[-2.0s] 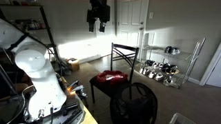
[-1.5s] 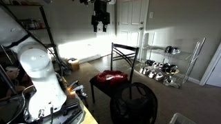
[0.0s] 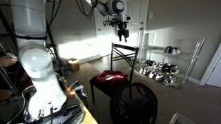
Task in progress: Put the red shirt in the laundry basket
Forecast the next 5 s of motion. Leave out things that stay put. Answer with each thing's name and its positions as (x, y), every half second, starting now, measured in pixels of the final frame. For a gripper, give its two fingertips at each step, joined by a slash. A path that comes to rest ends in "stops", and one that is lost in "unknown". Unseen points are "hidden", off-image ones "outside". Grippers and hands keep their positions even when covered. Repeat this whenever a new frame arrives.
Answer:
gripper: (126, 42)/(121, 42) (125, 46)/(121, 43) (119, 62)/(117, 57) (119, 67)/(118, 62) (120, 69)/(118, 63) (119, 72)/(117, 66) (118, 72)/(117, 66) (114, 78)/(113, 73) (113, 79)/(112, 75) (110, 78)/(110, 76) (111, 77)/(111, 77)

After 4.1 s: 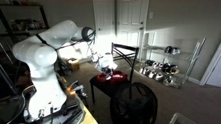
red shirt: (112, 77) (112, 77) (113, 76) (115, 76) (120, 73) (121, 75) (121, 75) (123, 73) (126, 73) (129, 75) (132, 78)
gripper: (112, 79)/(111, 75) (111, 78)/(110, 76) (112, 76)/(112, 76) (113, 71)/(113, 71) (120, 64)/(120, 64) (120, 66)/(120, 65) (119, 65)/(119, 65) (123, 57)/(123, 57) (127, 59)/(127, 58) (130, 57)/(130, 56) (131, 56)/(131, 56)

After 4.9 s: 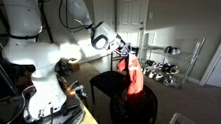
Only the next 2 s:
red shirt: (132, 77) (130, 79) (127, 81) (131, 86) (132, 97)
gripper: (132, 56)/(132, 56) (128, 59)/(128, 59) (129, 63)/(129, 63) (133, 67)/(133, 66) (133, 71)/(137, 67)

